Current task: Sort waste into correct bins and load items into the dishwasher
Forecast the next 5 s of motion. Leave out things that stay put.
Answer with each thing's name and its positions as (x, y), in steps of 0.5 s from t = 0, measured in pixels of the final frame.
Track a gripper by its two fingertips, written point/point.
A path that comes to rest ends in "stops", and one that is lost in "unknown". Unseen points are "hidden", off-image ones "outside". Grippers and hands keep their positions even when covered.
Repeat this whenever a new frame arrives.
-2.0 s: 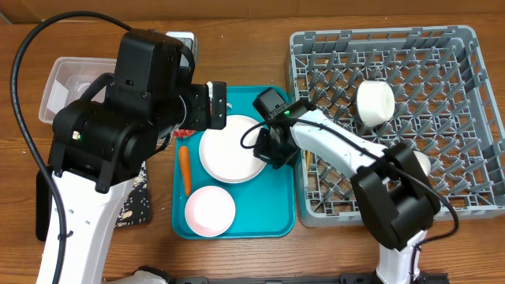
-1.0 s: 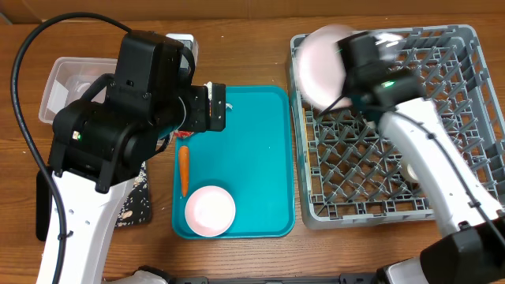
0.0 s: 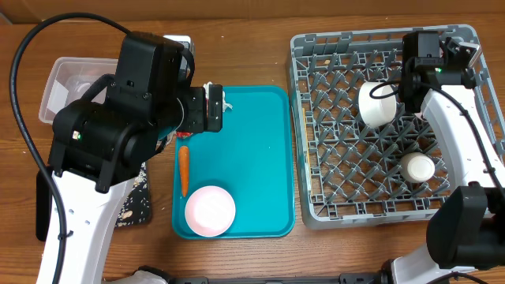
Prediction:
pale pink plate: (444, 85) (436, 96) (431, 97) stops
small pink bowl: (210, 211) (210, 211) (210, 211) (210, 211) (210, 208) (212, 205) (248, 175) (298, 131) (348, 88) (366, 80) (364, 92)
robot's left gripper: (165, 98)/(218, 100) (165, 99)/(217, 101) (162, 89)/(215, 88) (135, 95)/(191, 89) (135, 96)/(191, 89) (135, 100)/(191, 93) (135, 103)/(191, 97) (130, 102)/(186, 95) stops
robot's right gripper: (465, 97)/(465, 97) (409, 104)/(451, 108) (304, 116)/(339, 116) (253, 188)/(278, 181) (235, 206)/(253, 202) (236, 201)/(237, 201) (286, 155)/(286, 155) (409, 100)/(410, 101) (404, 83)/(405, 83) (385, 94)/(385, 94) (380, 99)/(380, 99)

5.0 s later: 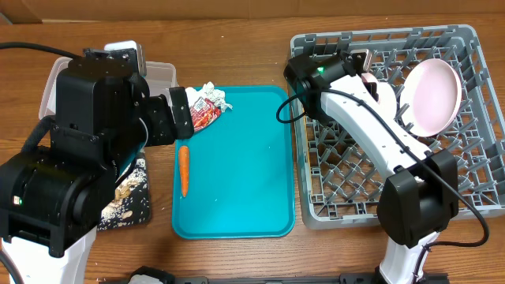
small pink bowl: (364, 92) (375, 95) (383, 94) (380, 94) (378, 95) (382, 95) (362, 99) (350, 103) (345, 107) (340, 111) (323, 114)
robot's right gripper: (380, 99)/(380, 99) (385, 102)/(385, 102) (398, 103)/(398, 103) (386, 106)/(390, 105) (391, 102)/(392, 102) (397, 100)/(397, 100) (381, 103)/(382, 103) (352, 111)/(353, 110) (362, 107)/(362, 107) (354, 122)/(355, 122) (322, 142)/(326, 141)

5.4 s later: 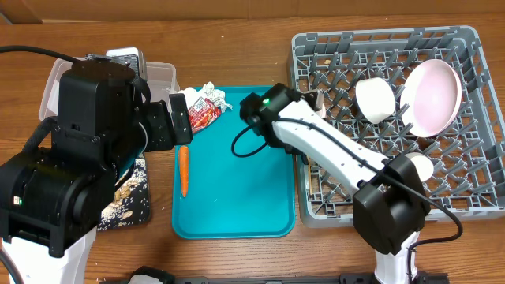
small pink bowl: (309, 117) (314, 119) (319, 121) stops
red foil wrapper: (199, 118) (199, 118) (199, 118) (199, 118) hidden hidden (188, 140) (173, 131) (149, 116) (137, 111) (135, 111)
robot's left gripper: (128, 111)/(184, 105) (128, 111)/(184, 105) (128, 109)/(184, 103) (131, 112)/(186, 106) (179, 126)/(220, 125) (189, 132)/(223, 134) (200, 143)/(201, 143) (174, 98)/(174, 98) (125, 113)/(158, 103) (185, 94)/(224, 96) (195, 105)/(228, 108)
robot's right gripper: (330, 139)/(335, 138) (340, 130)/(345, 130) (360, 121)/(366, 121) (371, 80)/(419, 95) (386, 90)/(441, 110) (388, 102)/(444, 121) (388, 102)/(444, 121) (390, 101)/(446, 120) (390, 102)/(447, 121) stops

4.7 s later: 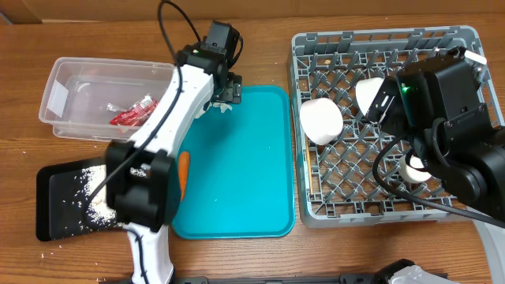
crumpled white napkin: (204, 99) hidden hidden (202, 69) (157, 94) (126, 107) (121, 103) stops
robot's left gripper: (191, 92)/(228, 95) (195, 104)/(228, 107) (207, 119)/(208, 119) (191, 85)/(191, 85) (135, 109)/(141, 108) (124, 114)/(168, 104) (113, 107)/(165, 98) (119, 106)/(169, 97) stops
robot's right gripper: (390, 103)/(447, 122) (389, 108)/(446, 126) (388, 109)/(445, 127) (388, 109)/(445, 127) (389, 113)/(445, 130) (388, 111)/(445, 128) (380, 105)/(435, 122) (369, 109)/(422, 125) (366, 90)/(424, 92) (379, 74)/(438, 61) (362, 155)/(405, 150)

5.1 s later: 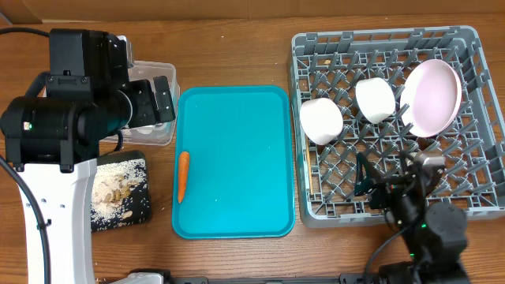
robot's left gripper: (120, 107)/(170, 97) (120, 107)/(170, 97) (120, 107)/(170, 97) (120, 107)/(170, 97) (119, 109)/(170, 100) (116, 88)/(170, 88) (136, 157)/(182, 158) (148, 167)/(189, 168) stops
robot's right gripper: (359, 157)/(399, 154) (350, 160)/(385, 155) stops

